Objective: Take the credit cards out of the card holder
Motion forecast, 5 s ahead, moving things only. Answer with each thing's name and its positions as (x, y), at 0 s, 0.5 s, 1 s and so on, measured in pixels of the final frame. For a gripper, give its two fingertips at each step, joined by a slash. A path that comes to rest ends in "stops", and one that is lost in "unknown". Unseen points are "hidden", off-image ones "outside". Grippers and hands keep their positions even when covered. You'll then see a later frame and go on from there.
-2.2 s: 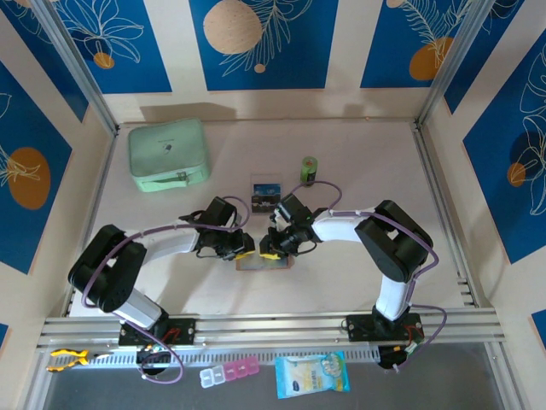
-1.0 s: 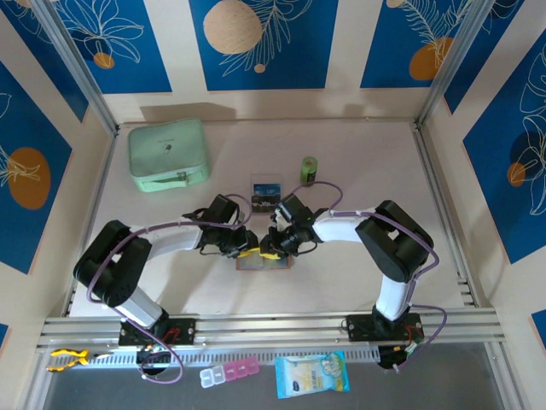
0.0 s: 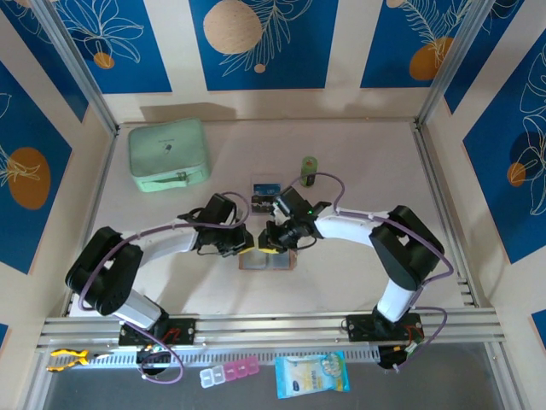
robot's left gripper: (250, 246)/(252, 245) (243, 252)/(244, 252) (243, 252)/(243, 252) (243, 246)/(248, 244) (248, 250)/(255, 246) (253, 247)/(258, 244) (255, 244)/(261, 240) (274, 247)/(282, 244) (279, 250)/(290, 246) (267, 235)/(275, 232) (249, 251)/(253, 250)
robot's right gripper: (263, 242)/(267, 243) (261, 245)/(264, 247) (265, 247)/(269, 249) (265, 247)/(268, 249) (265, 246)/(268, 248) (265, 246)/(267, 248) (271, 234)/(276, 237) (293, 235)/(301, 238) (298, 238)/(307, 241) (287, 237)/(295, 240) (270, 240)/(276, 241)

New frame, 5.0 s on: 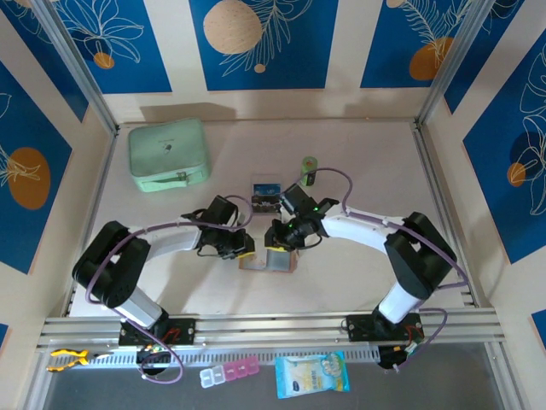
robot's left gripper: (249, 251)/(253, 249) (247, 253)/(251, 251) (247, 254)/(247, 253) (246, 254)/(247, 253) (242, 252)/(242, 251) (241, 254)/(241, 253) (241, 254)/(241, 253) (241, 253)/(241, 253) (241, 253)/(242, 253) (243, 250)/(243, 250) (249, 251)/(249, 251)
robot's right gripper: (271, 239)/(276, 241) (267, 247)/(271, 248) (265, 249)/(268, 250) (264, 249)/(268, 250) (265, 247)/(270, 249) (262, 249)/(267, 250) (260, 249)/(263, 250) (257, 247)/(263, 250) (261, 247)/(268, 249) stops

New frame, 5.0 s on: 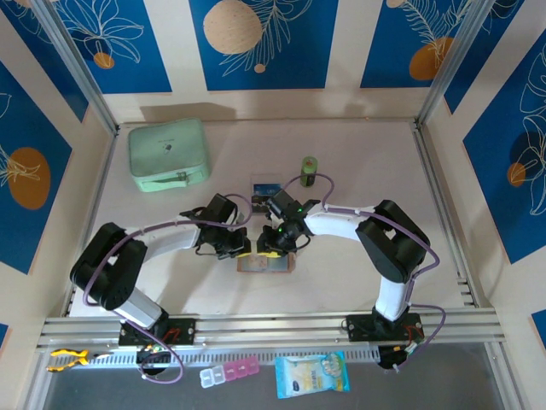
pale pink credit card: (255, 255) (257, 255) (258, 255) (258, 255) (258, 255) (258, 254) (258, 254) (268, 254) (271, 255) (274, 243) (278, 221)
robot's right gripper: (264, 246)/(271, 248) (265, 247)/(272, 248) (268, 245)/(275, 247) (266, 247)/(272, 249) (265, 247)/(269, 249) (267, 244)/(269, 245) (268, 243)/(269, 244) (275, 242)/(276, 243) (277, 243)/(278, 243) (276, 234)/(277, 234) (288, 215)/(288, 215)

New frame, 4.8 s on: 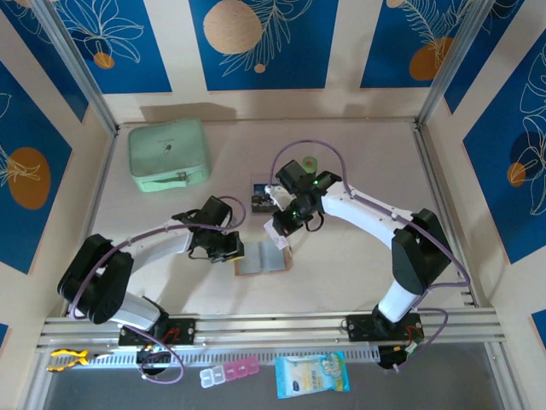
pale pink credit card: (276, 234) (281, 201) (279, 177) (275, 174) (270, 178) stops
robot's left gripper: (239, 254)/(241, 254) (237, 242)/(239, 241) (231, 236)/(233, 235) (228, 237)/(230, 236) (228, 237)/(230, 236) (228, 236)/(230, 235) (231, 236)/(233, 235) (234, 254)/(235, 253) (234, 259)/(235, 259) stops
robot's right gripper: (284, 224)/(284, 224) (291, 197)/(291, 197) (288, 169)/(288, 169) (280, 166)/(280, 166) (279, 171)/(280, 168) (278, 161)/(280, 157) (278, 160)/(281, 158) (267, 204)/(270, 204) (260, 236)/(267, 236) (251, 244)/(261, 246) (250, 247)/(259, 249)

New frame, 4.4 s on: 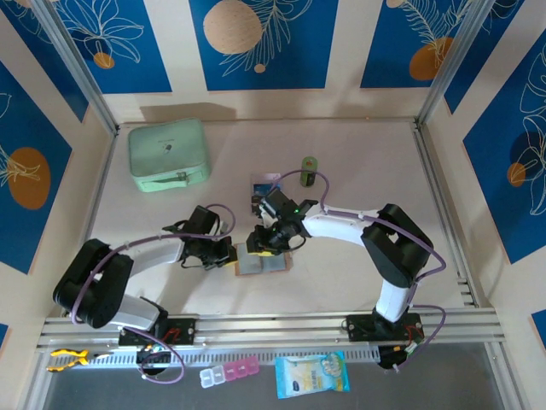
robot's left gripper: (236, 259)/(236, 258) (235, 259)/(236, 259) (235, 258)/(235, 258) (234, 258)/(234, 258) (232, 258)/(233, 258) (234, 259)/(234, 259) (234, 260)/(234, 260) (233, 260)/(233, 260) (236, 253)/(237, 252) (241, 253)/(248, 249) (241, 254)/(248, 250)

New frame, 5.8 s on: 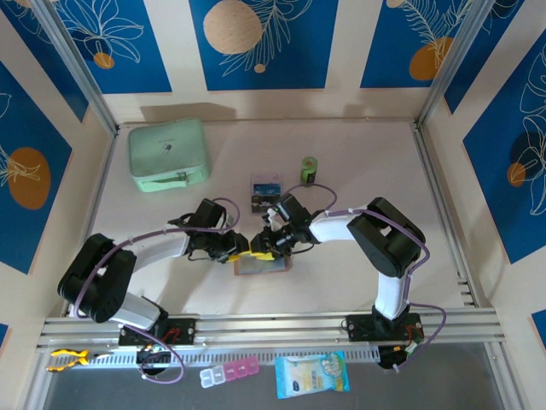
robot's left gripper: (240, 255)/(248, 250) (242, 255)/(249, 251) (245, 255)/(250, 252) (258, 247)/(266, 244) (273, 249)/(282, 246) (279, 253)/(288, 250) (279, 250)/(288, 247) (255, 244)/(263, 241) (243, 251)/(245, 250) (243, 256)/(244, 256) (243, 256)/(243, 256)
robot's right gripper: (253, 248)/(260, 251) (254, 248)/(259, 251) (256, 247)/(262, 251) (271, 237)/(278, 241) (289, 239)/(297, 243) (292, 237)/(300, 241) (291, 237)/(299, 242) (275, 240)/(283, 244) (259, 245)/(266, 248) stops

